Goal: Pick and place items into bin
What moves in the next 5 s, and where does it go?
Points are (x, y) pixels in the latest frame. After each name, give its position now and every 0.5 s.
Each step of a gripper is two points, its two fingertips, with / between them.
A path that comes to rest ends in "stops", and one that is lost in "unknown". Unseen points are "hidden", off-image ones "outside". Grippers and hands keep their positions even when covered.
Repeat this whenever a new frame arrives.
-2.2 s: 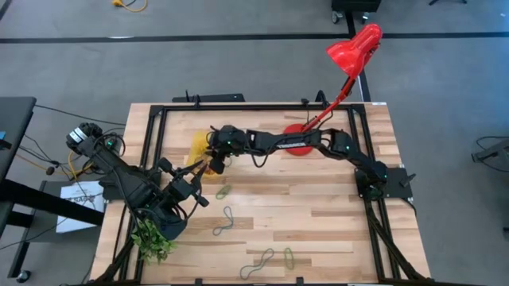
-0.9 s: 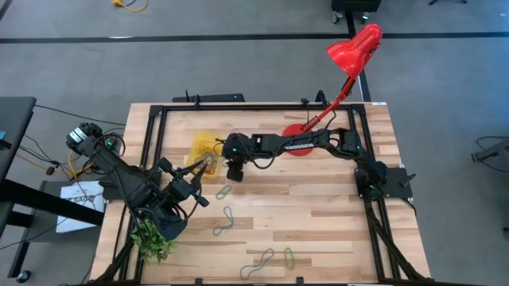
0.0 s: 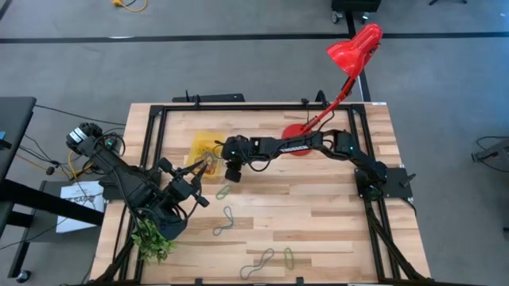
blue rubber band: hidden hidden hidden (232, 154) (230, 158) (229, 164) (227, 169) stops
robot's right gripper: (226, 163)/(227, 158) (224, 167)/(226, 162) (225, 175)/(225, 175) (225, 176)/(225, 174) (223, 185)/(224, 180) (221, 191)/(222, 186) (219, 196)/(220, 191) (219, 193)/(220, 188) (220, 189)/(221, 184) (218, 191)/(219, 186) (217, 192)/(218, 187)

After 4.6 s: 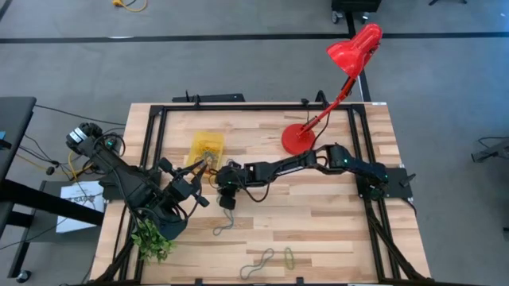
blue rubber band: (227, 171) (227, 171) (227, 171) (227, 171) hidden hidden hidden hidden hidden hidden (207, 159)
robot's right gripper: (218, 191)/(219, 186) (217, 194)/(218, 189) (218, 191)/(219, 186) (220, 193)/(221, 188) (220, 193)/(220, 192) (212, 170)/(212, 170) (195, 142)/(195, 142) (200, 150)/(200, 150) (203, 160)/(205, 155) (227, 206)/(227, 200) (229, 221)/(229, 215)

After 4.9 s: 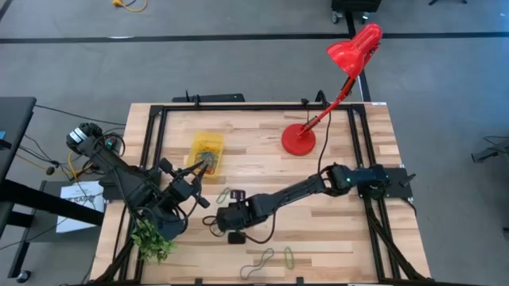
robot's right gripper: (228, 220)/(229, 214) (230, 219)/(231, 213) (230, 216)/(230, 215) (229, 187)/(229, 187) (229, 219)/(229, 216) (231, 221)/(232, 215) (231, 212)/(231, 212) (243, 165)/(243, 165) (217, 140)/(217, 140) (206, 152)/(206, 150) (214, 160)/(215, 155)

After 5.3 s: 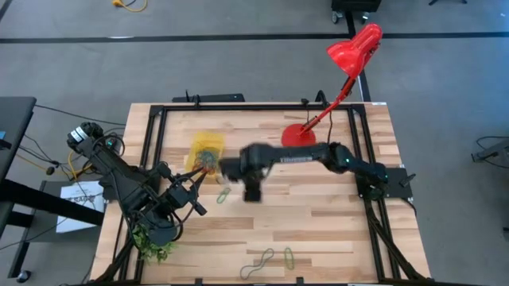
long teal rubber band: (257, 265) (257, 265) hidden hidden hidden hidden hidden (212, 145) (211, 147) (209, 150) (208, 153)
robot's left gripper: (204, 168)/(207, 171) (204, 168)/(207, 171) (210, 176)/(212, 179) (211, 175)/(213, 179) (209, 173)/(212, 177) (209, 174)/(212, 177) (207, 192)/(209, 196) (201, 192)/(203, 196) (204, 184)/(207, 187) (204, 184)/(207, 187) (208, 188)/(210, 192)
robot's right gripper: (250, 184)/(250, 179) (277, 238)/(275, 232) (269, 259)/(267, 253) (271, 252)/(270, 246) (267, 249)/(267, 249) (271, 209)/(271, 209) (246, 164)/(246, 164) (212, 130)/(212, 130) (203, 137)/(203, 137) (203, 144)/(204, 141) (239, 182)/(239, 178)

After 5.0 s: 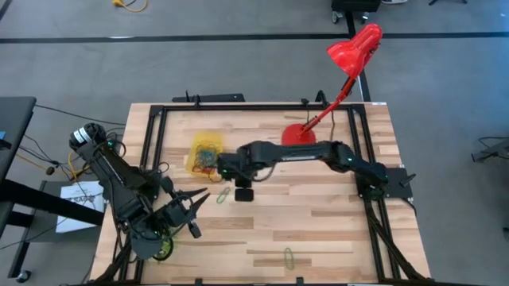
robot's left gripper: (208, 188)/(210, 192) (217, 189)/(218, 193) (247, 198)/(248, 202) (247, 205)/(248, 209) (235, 196)/(236, 198) (229, 192)/(230, 192) (228, 192)/(228, 193) (227, 192)/(228, 192) (234, 193)/(234, 193) (235, 195)/(235, 195) (230, 187)/(233, 191)
robot's right gripper: (239, 182)/(239, 178) (269, 171)/(270, 166) (296, 198)/(297, 192) (306, 209)/(307, 205) (299, 205)/(301, 201) (295, 199)/(297, 195) (293, 193)/(295, 190) stops

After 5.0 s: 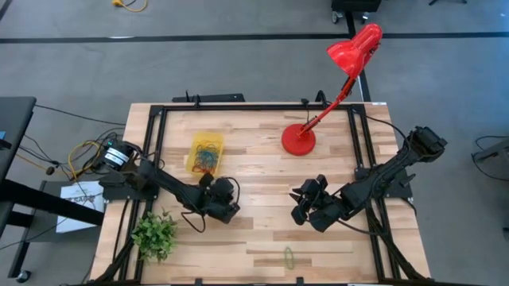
robot's left gripper: (230, 187)/(233, 191) (229, 188)/(232, 192) (232, 190)/(232, 191) (221, 165)/(221, 165) (200, 150)/(200, 150) (207, 154)/(210, 156) (220, 158)/(223, 161) stops
robot's right gripper: (289, 194)/(292, 191) (289, 194)/(292, 191) (289, 194)/(292, 191) (289, 194)/(291, 191) (288, 194)/(291, 191) (288, 194)/(290, 191) (288, 205)/(290, 201) (295, 246)/(294, 242) (287, 255)/(286, 250) (281, 254)/(281, 253) (267, 207)/(267, 207)

